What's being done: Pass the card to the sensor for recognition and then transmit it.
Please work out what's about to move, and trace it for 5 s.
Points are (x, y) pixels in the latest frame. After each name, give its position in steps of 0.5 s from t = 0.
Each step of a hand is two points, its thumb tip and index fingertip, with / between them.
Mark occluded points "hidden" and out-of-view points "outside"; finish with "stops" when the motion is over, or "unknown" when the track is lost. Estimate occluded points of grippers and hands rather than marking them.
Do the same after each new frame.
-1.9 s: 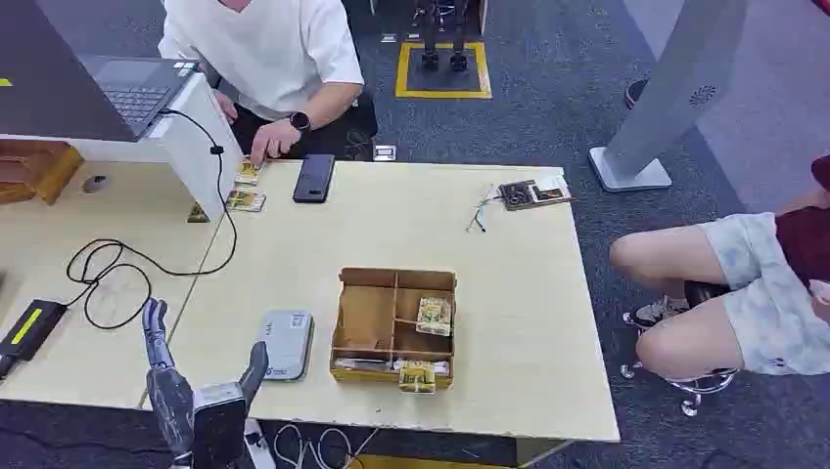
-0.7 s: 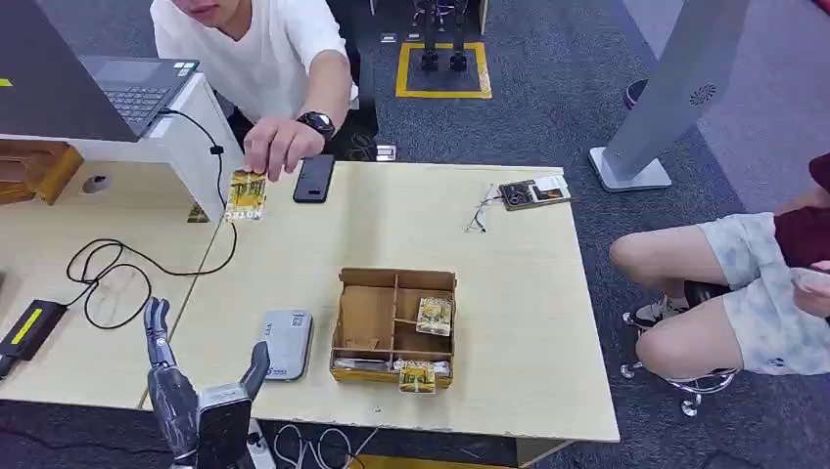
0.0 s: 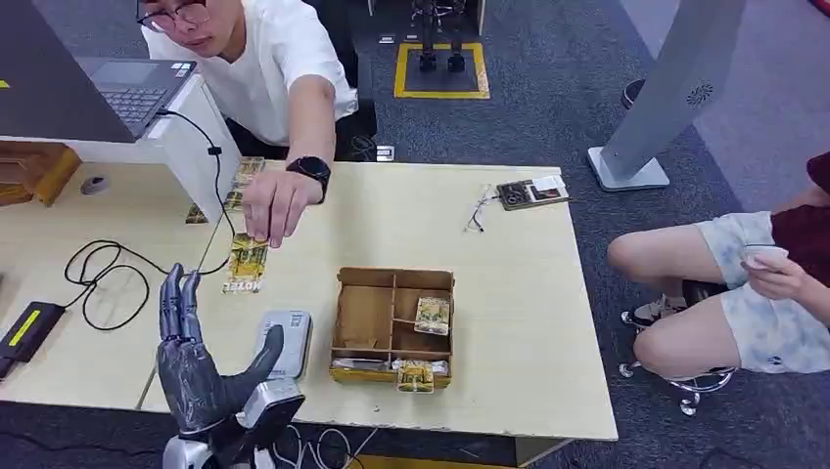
yellow hotel card: (246, 263) (270, 278) (282, 286) (266, 267) (242, 256) (194, 257) (150, 264) (142, 265) (138, 269) (142, 293) (183, 330)
white computer mouse: (765, 257) (754, 255) (752, 253) (767, 254) (795, 269) (810, 281) (813, 287) (815, 290) (819, 313) (815, 344) (800, 353)
left robot hand: (278, 326)/(196, 271) (284, 322)/(217, 249) (285, 313)/(239, 242) (260, 287)/(258, 272) (229, 273)/(231, 262) (193, 268)/(195, 260) (159, 271)/(161, 263) (138, 274)/(140, 267) (129, 282)/(131, 273) (130, 306)/(132, 297) (172, 341)/(168, 332)
middle human hand with watch: (258, 227)/(258, 241) (273, 240)/(278, 255) (284, 250)/(294, 264) (273, 216)/(279, 226) (211, 73)/(205, 74) (180, 6)/(169, 2) (209, 40)/(200, 40) (287, 126)/(280, 136) (301, 146)/(295, 158) (301, 146)/(294, 158) outside
human hand on the right: (757, 257)/(743, 264) (744, 255)/(733, 265) (743, 253)/(731, 265) (762, 259)/(747, 265) (793, 276)/(774, 279) (810, 287)/(790, 291) (816, 292)/(794, 297) (819, 295)/(798, 300) (819, 302)/(804, 320) (817, 330)/(810, 354) (800, 341)/(789, 364)

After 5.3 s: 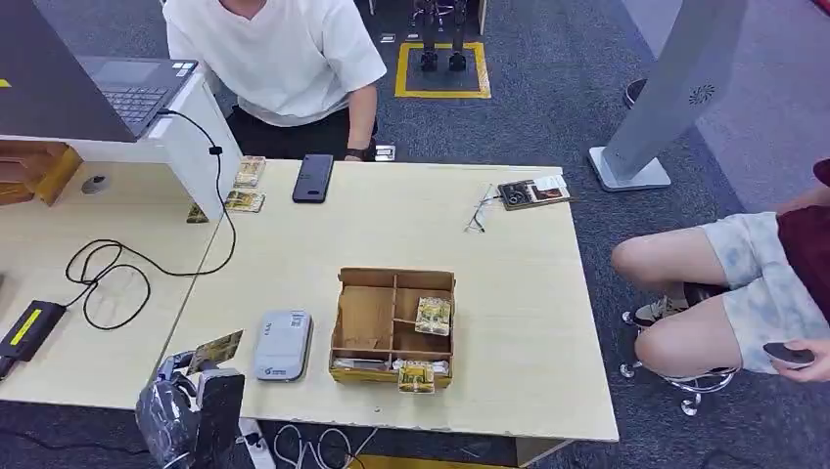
yellow hotel card: (214, 352) (241, 364) (251, 371) (249, 369) (239, 369) (230, 368) (227, 367) (248, 360) (267, 354) (262, 349) (219, 359)
white computer mouse: (788, 355) (777, 358) (776, 363) (777, 370) (775, 361) (774, 352) (769, 341) (750, 323) (733, 311) (737, 338) (760, 380)
left robot hand: (204, 364)/(195, 354) (228, 374)/(216, 366) (239, 382)/(225, 377) (240, 382)/(220, 382) (230, 382)/(211, 380) (220, 381)/(203, 378) (215, 379)/(200, 375) (235, 372)/(222, 366) (253, 365)/(243, 357) (248, 360)/(239, 350) (207, 370)/(196, 362)
human hand on the right: (787, 345)/(773, 365) (774, 349)/(762, 371) (776, 355)/(764, 375) (778, 363)/(784, 386) (775, 353)/(777, 377) (772, 344)/(770, 367) (767, 332)/(759, 356) (748, 314)/(737, 335) (731, 302)/(719, 321) (732, 327)/(726, 350) (752, 367)/(750, 392)

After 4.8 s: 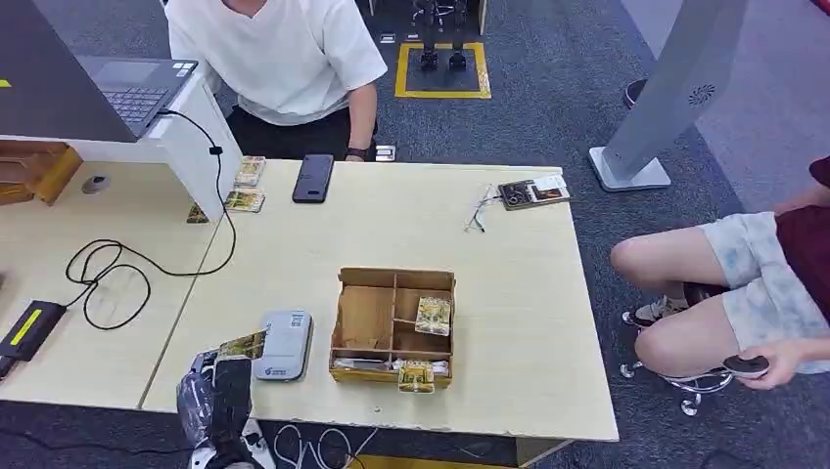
yellow hotel card: (243, 347) (183, 377) (140, 374) (184, 320) (211, 284) (226, 261) (241, 238) (265, 188) (359, 190) (348, 191) (322, 170)
white computer mouse: (747, 367) (779, 399) (797, 339) (745, 276) (711, 245) (691, 235) (670, 225) (691, 227) (774, 238) (811, 245) (807, 242)
left robot hand: (230, 359)/(218, 351) (172, 387)/(162, 378) (130, 386)/(119, 378) (172, 333)/(165, 324) (199, 297)/(194, 287) (218, 272)/(212, 261) (236, 246)/(230, 234) (259, 258)/(206, 210) (275, 262)/(193, 223) (308, 308)/(231, 250) (343, 365)/(301, 298)
middle human hand with watch: outside outside outside (278, 124)/(276, 144) (272, 149)/(271, 166) (264, 191)/(262, 203) (255, 232)/(253, 240) (279, 183)/(275, 194) (367, 184)/(371, 192) (356, 186)/(363, 191) (330, 160)/(332, 170)
human hand on the right: (741, 355)/(738, 380) (770, 386)/(768, 411) (790, 327)/(780, 351) (741, 269)/(728, 285) (711, 239)/(694, 253) (695, 227)/(673, 242) (678, 215)/(652, 231) (700, 216)/(674, 232) (791, 233)/(757, 234) (811, 239)/(790, 251) (811, 242)/(789, 253)

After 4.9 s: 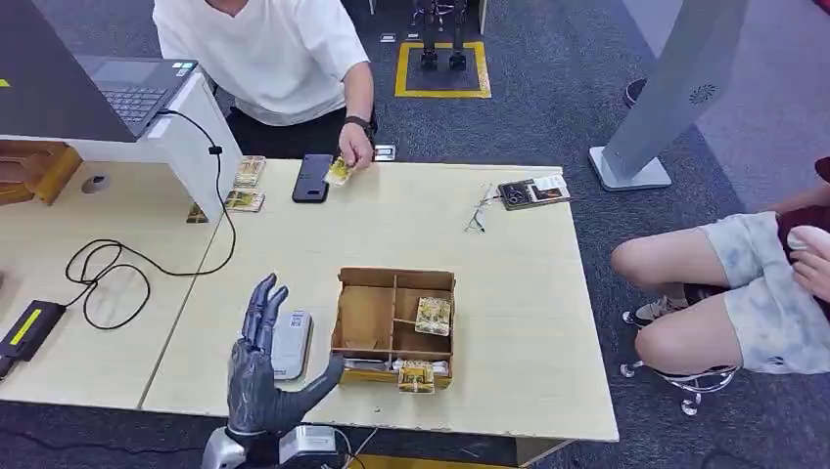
yellow hotel card: (340, 171) (250, 166) stops
thin printed card: (361, 364) (361, 364) (361, 364) (361, 364) (361, 364) (360, 366) (358, 369) (353, 365) (335, 316) (313, 282) (288, 245)
white computer mouse: (811, 242) (792, 238) (772, 242) (766, 244) (764, 250) (761, 253) (763, 254) (795, 240) (783, 223) (734, 207) (695, 192)
left robot hand: (338, 356)/(285, 288) (363, 402)/(364, 339) (372, 407)/(396, 354) (359, 386)/(377, 332) (357, 389)/(377, 335) (357, 386)/(373, 357) (357, 385)/(370, 372) (350, 376)/(359, 361) (322, 332)/(328, 317) (305, 295)/(312, 282) (292, 254)/(292, 243)
middle human hand with watch: (349, 162)/(350, 172) (255, 153)/(257, 159) (250, 153)/(262, 170) (244, 159)/(252, 174) (245, 158)/(252, 173) (245, 157)/(252, 172) (244, 157)/(250, 172) (245, 158)/(250, 172) (245, 141)/(246, 157) (295, 162)/(305, 192) (287, 194)/(293, 223)
human hand on the right: (814, 244)/(792, 254) (795, 234)/(774, 249) (777, 236)/(752, 232) (770, 242)/(747, 238) (769, 247)/(743, 247) (767, 252)/(740, 252) (768, 255)/(743, 253) (798, 242)/(774, 255) (794, 223)/(768, 222) (748, 207)/(721, 206) (709, 193)/(683, 192)

